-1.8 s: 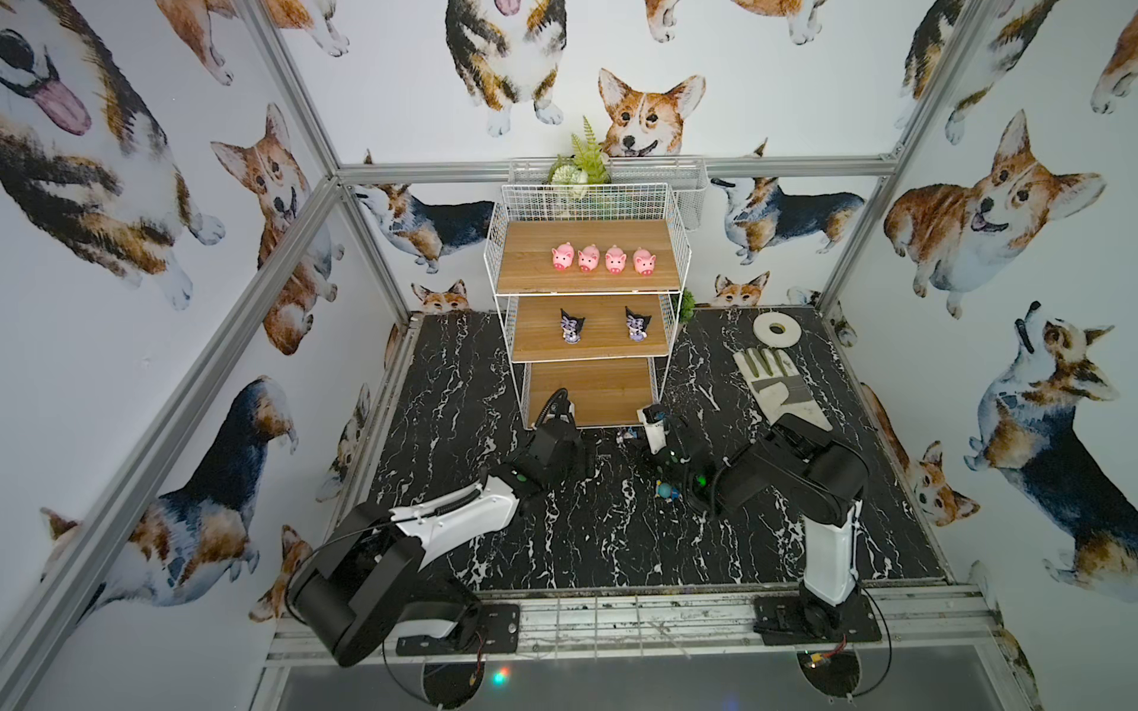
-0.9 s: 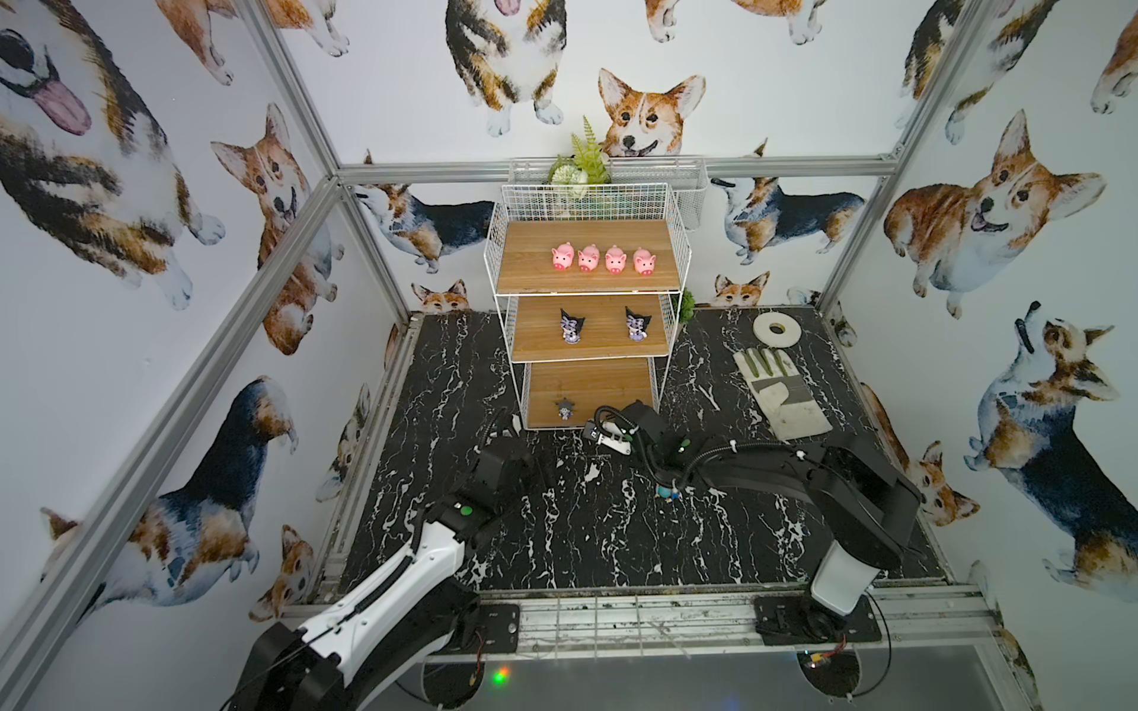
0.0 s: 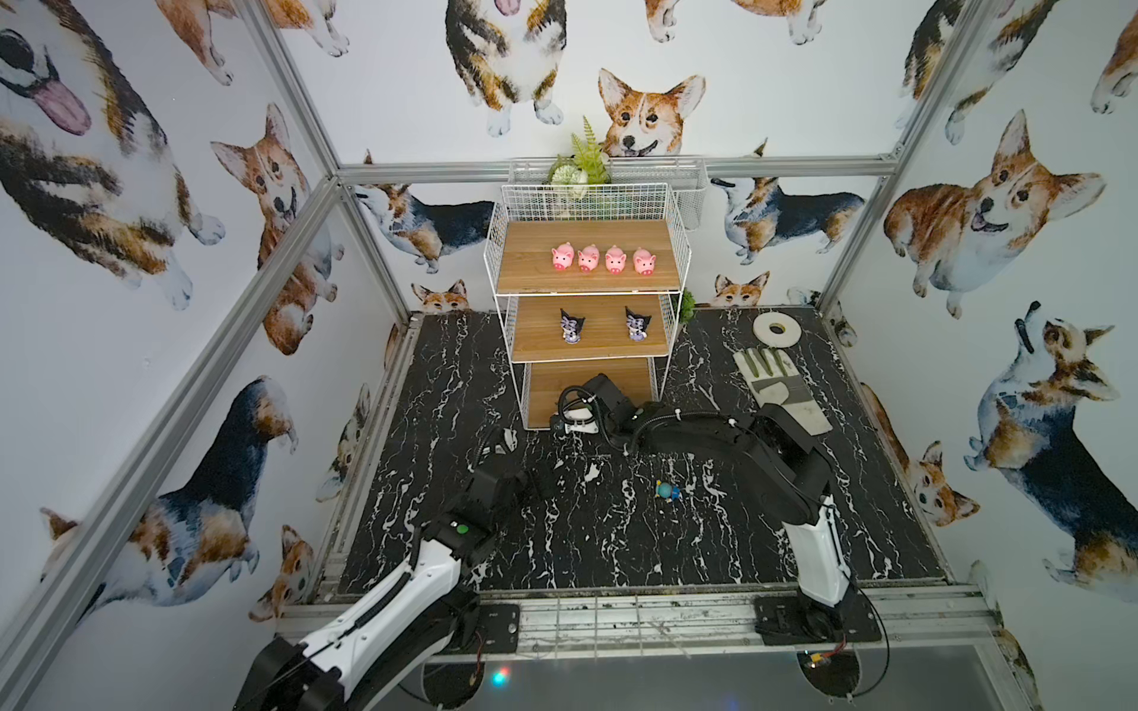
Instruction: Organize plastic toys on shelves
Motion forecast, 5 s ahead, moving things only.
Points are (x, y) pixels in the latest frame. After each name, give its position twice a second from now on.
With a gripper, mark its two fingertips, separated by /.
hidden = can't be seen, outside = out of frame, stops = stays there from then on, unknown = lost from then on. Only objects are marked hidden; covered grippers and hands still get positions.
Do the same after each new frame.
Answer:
small teal toy figure: (667, 491) (667, 491) (667, 491) (667, 491) hidden hidden hidden hidden hidden hidden (624, 466)
left gripper: (532, 476)/(549, 483) (532, 476)/(549, 483) (530, 476)/(548, 483) (530, 476)/(548, 484) (540, 476)/(552, 487) (550, 475)/(556, 490) (561, 473)/(564, 491) (562, 473)/(565, 491) (556, 474)/(560, 492) (572, 467)/(573, 488) (588, 461)/(586, 483)
right gripper: (589, 416)/(603, 412) (589, 414)/(603, 411) (587, 416)/(606, 411) (590, 423)/(610, 418) (612, 457)/(631, 450) (634, 490)/(652, 483) (654, 522)/(668, 512) (653, 511)/(667, 502) (654, 498)/(668, 489) (649, 489)/(659, 477) (632, 477)/(636, 465)

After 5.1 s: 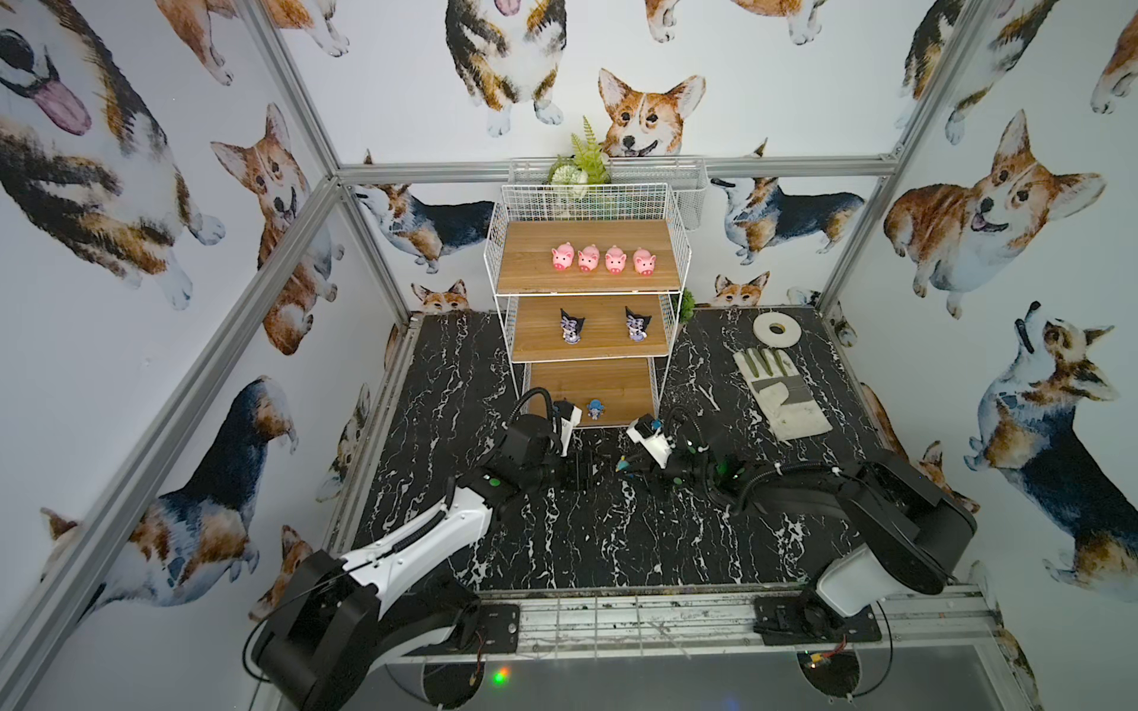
small teal toy figure: (624, 466) (624, 471) (628, 475) (633, 478) (633, 484) (605, 484) (601, 483) hidden hidden hidden (624, 476)
left gripper: (590, 460)/(589, 482) (594, 464)/(592, 486) (600, 469)/(596, 490) (605, 474)/(601, 494) (608, 481)/(603, 500) (591, 479)/(587, 497) (595, 474)/(591, 493) (607, 476)/(601, 494) (616, 474)/(610, 492) (605, 470)/(602, 489) (600, 464)/(596, 482)
right gripper: (628, 475)/(631, 462) (628, 478)/(632, 466) (632, 483)/(636, 470) (636, 488)/(640, 474) (644, 496)/(647, 479) (612, 504)/(617, 486) (629, 497)/(633, 479) (634, 506)/(636, 489) (625, 504)/(628, 486) (625, 494)/(629, 478) (630, 485)/(633, 469)

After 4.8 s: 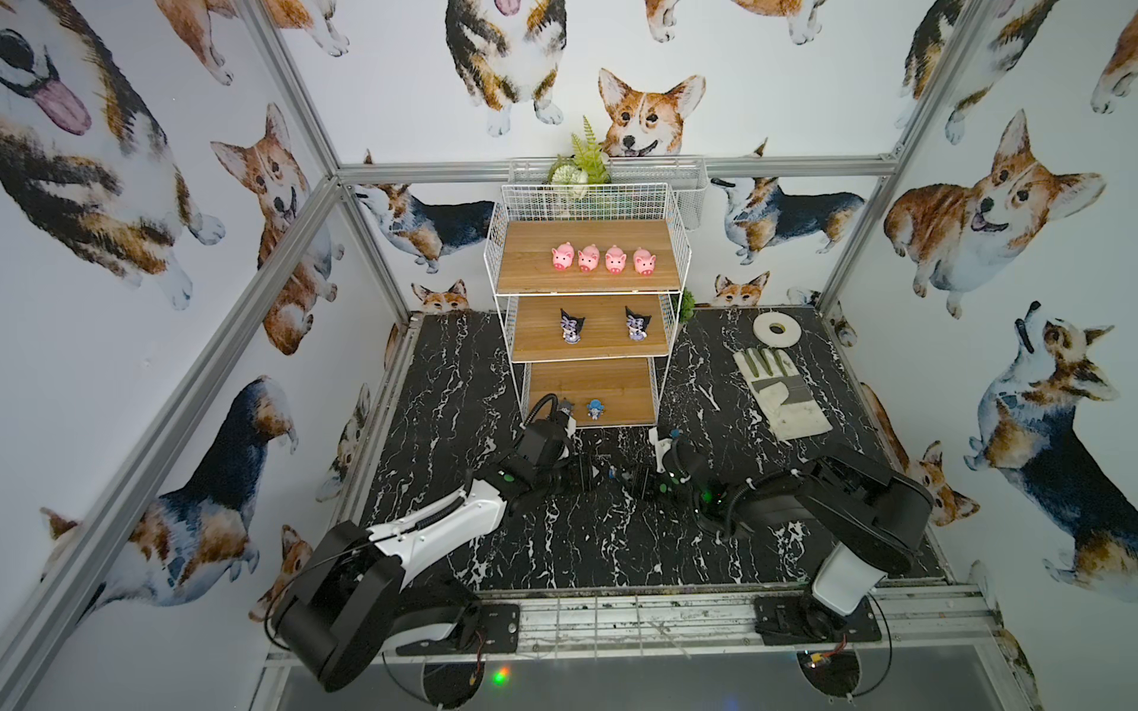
left gripper: (599, 467)/(597, 487) (602, 460)/(594, 477) (605, 453)/(590, 467) (614, 458)/(598, 467) (624, 462)/(606, 466) (629, 465)/(609, 469) (633, 467)/(612, 471) (633, 465)/(614, 468) (626, 463)/(610, 470) (620, 474)/(611, 494) (627, 480)/(621, 500)
right gripper: (626, 489)/(629, 473) (634, 480)/(637, 464) (642, 471)/(645, 455) (675, 483)/(680, 467) (708, 496)/(715, 480) (708, 496)/(715, 480) (708, 496)/(715, 480) (708, 496)/(715, 480) (706, 497)/(713, 481) (696, 499)/(703, 483) (693, 499)/(701, 483)

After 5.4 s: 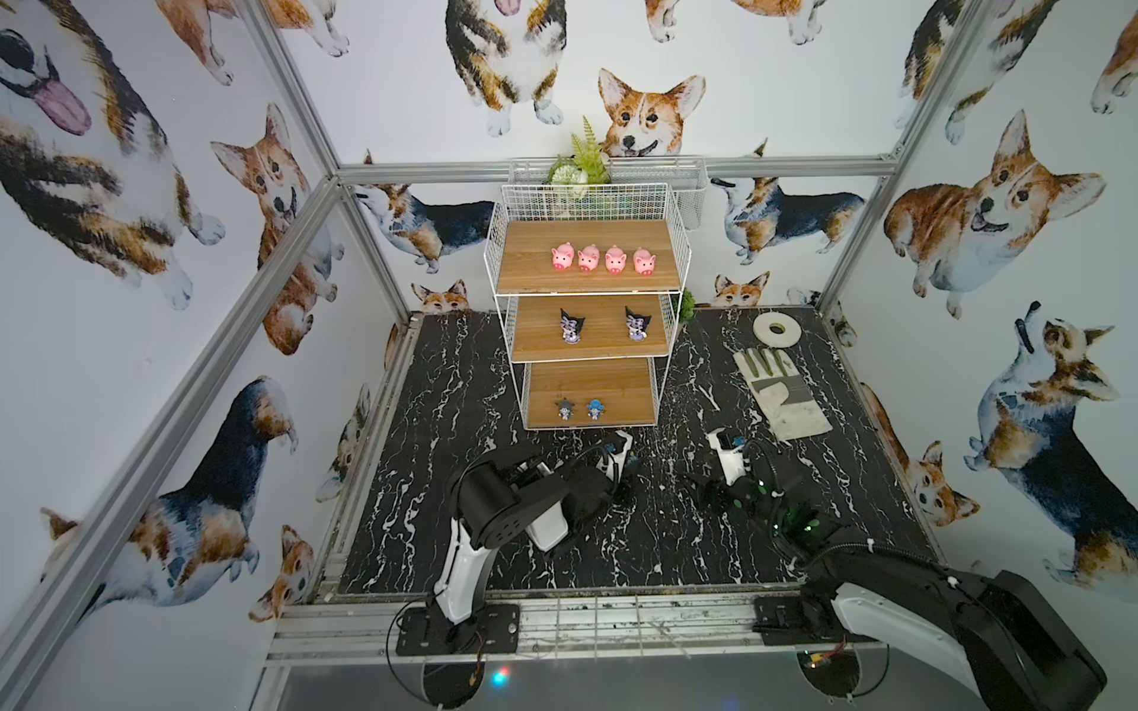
left gripper: (629, 482)/(624, 501) (631, 485)/(624, 505) (625, 487)/(615, 506) (618, 488)/(606, 507) (618, 483)/(606, 501) (621, 479)/(609, 497) (625, 473)/(613, 492) (624, 466)/(621, 481) (618, 449)/(629, 457) (616, 431)/(632, 437) (618, 420)/(634, 425)

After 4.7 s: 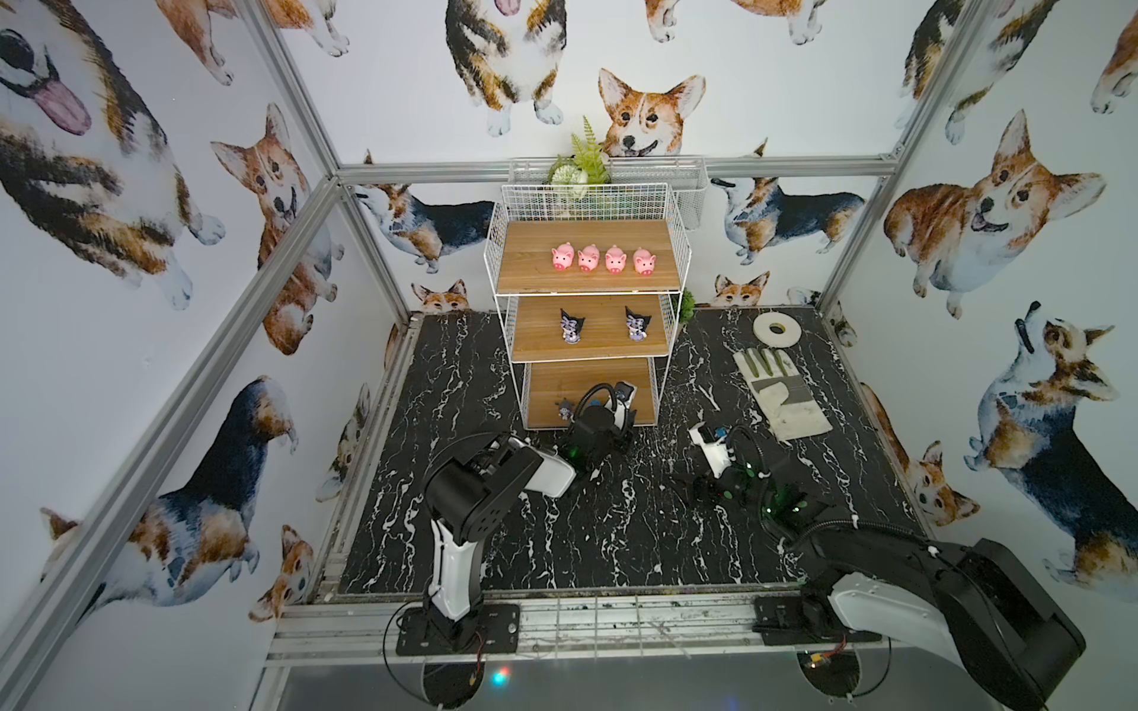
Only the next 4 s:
left gripper: (617, 425)/(633, 430) (618, 418)/(634, 422) (619, 415)/(635, 418) (616, 413)/(639, 418) (615, 419)/(639, 424) (584, 447)/(604, 457) (550, 448)/(569, 454) (519, 435)/(538, 437) (498, 427)/(517, 425)
right gripper: (686, 496)/(692, 480) (686, 496)/(692, 480) (686, 496)/(692, 480) (684, 495)/(689, 479) (683, 494)/(688, 478) (697, 464)/(703, 447) (718, 453)/(727, 439) (740, 452)/(754, 443) (754, 451)/(772, 446)

